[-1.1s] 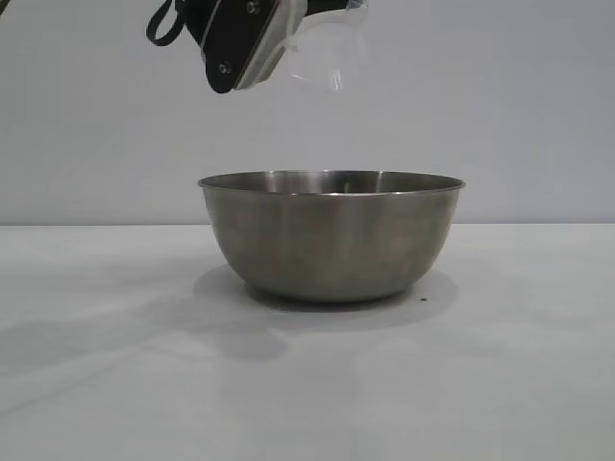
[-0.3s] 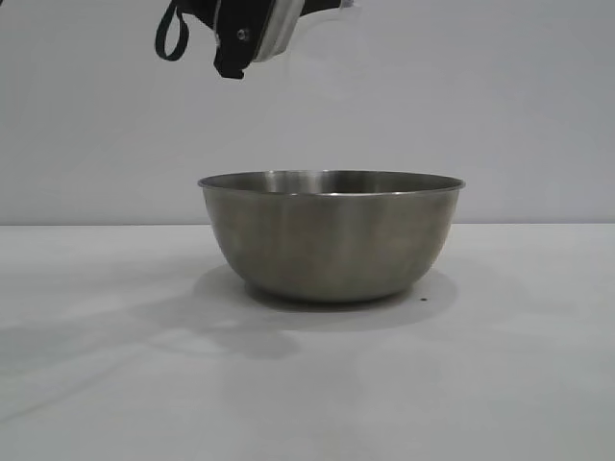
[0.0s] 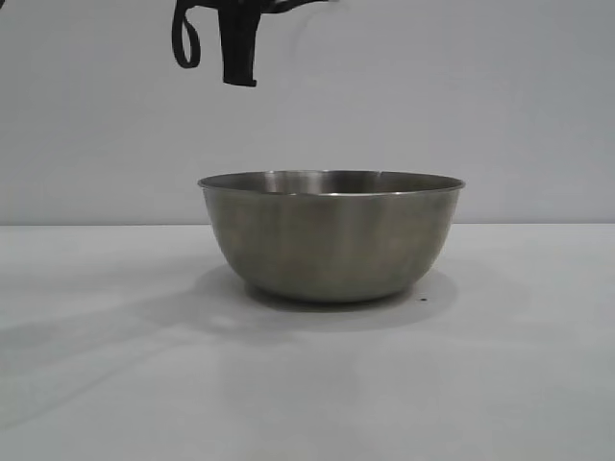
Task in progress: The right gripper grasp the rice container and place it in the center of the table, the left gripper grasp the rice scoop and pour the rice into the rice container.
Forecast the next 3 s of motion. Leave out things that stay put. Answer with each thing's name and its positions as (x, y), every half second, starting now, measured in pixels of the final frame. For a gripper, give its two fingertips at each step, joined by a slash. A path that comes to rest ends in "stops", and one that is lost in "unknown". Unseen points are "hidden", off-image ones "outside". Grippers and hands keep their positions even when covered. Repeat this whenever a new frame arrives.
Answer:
clear plastic rice scoop: (307, 40) (230, 44) (180, 78) (148, 123) (139, 181) (140, 224) (143, 236)
black robot gripper: (329, 0)/(306, 0) (248, 20)/(229, 16) (199, 59)/(178, 52) (168, 97)/(145, 93) (149, 148)/(127, 145) (142, 192)/(121, 188) (142, 208)/(121, 204)

